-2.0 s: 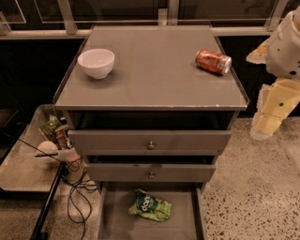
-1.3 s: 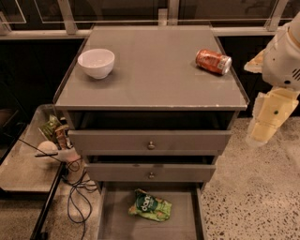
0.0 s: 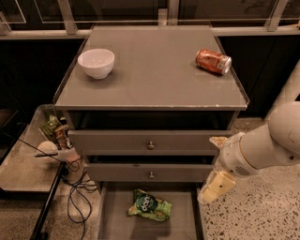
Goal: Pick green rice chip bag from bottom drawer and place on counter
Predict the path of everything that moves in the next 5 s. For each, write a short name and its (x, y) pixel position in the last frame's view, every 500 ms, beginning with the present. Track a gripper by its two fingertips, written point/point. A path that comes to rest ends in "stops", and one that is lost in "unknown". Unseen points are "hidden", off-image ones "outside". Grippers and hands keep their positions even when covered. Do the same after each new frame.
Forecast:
robot gripper with tan fingers: (210, 139)/(202, 202) (207, 141)/(198, 203) (206, 145)/(195, 203) (206, 151)/(194, 205) (205, 158)/(194, 210) (198, 165)/(190, 216) (189, 172)/(186, 221) (187, 176)/(184, 223) (186, 176)/(182, 223) (186, 180)/(180, 224) (186, 186)/(178, 227)

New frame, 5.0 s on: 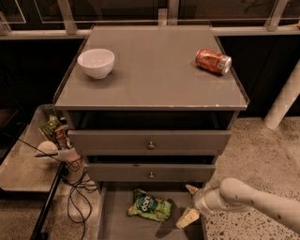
robot gripper with tan fingers: (186, 186)/(178, 227) (182, 190)/(176, 231) (174, 193)/(171, 236) (172, 193)/(169, 235) (165, 192)/(162, 232) (159, 191)/(157, 230) (157, 191)/(153, 228) (158, 193)/(152, 229) (157, 196)/(151, 225) (155, 199)/(152, 221) (155, 201)/(152, 218)

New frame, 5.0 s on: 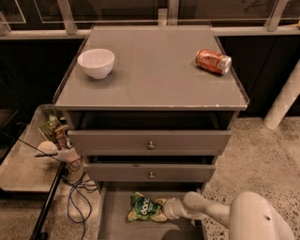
green rice chip bag: (148, 208) (150, 209) (155, 210) (163, 210) (172, 209) (174, 201) (177, 193) (183, 182) (180, 180) (178, 178) (178, 170)
robot gripper with tan fingers: (155, 201)/(152, 218) (156, 201)/(154, 219) (161, 203)/(157, 219) (170, 203)/(166, 219) (179, 203)/(175, 219) (182, 194)/(179, 211) (185, 185)/(182, 203) (191, 175)/(189, 194) (188, 172)/(187, 191) (186, 168)/(185, 189) (185, 160)/(185, 182)

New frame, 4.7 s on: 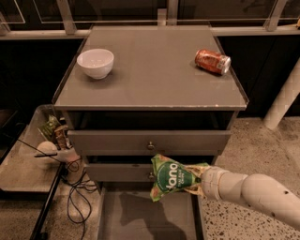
green rice chip bag: (177, 177) (178, 167) (182, 150) (185, 134) (189, 112) (191, 91) (181, 84) (173, 76) (171, 70) (169, 67) (164, 66)
robot gripper with tan fingers: (185, 167)/(184, 188) (186, 156)/(185, 179) (191, 137)/(191, 161) (195, 120)/(195, 145) (199, 96)/(198, 123) (202, 74)/(200, 102) (191, 66)/(191, 93) (181, 57)/(182, 83) (179, 52)/(179, 77) (177, 50)/(175, 74) (175, 53)/(169, 74)

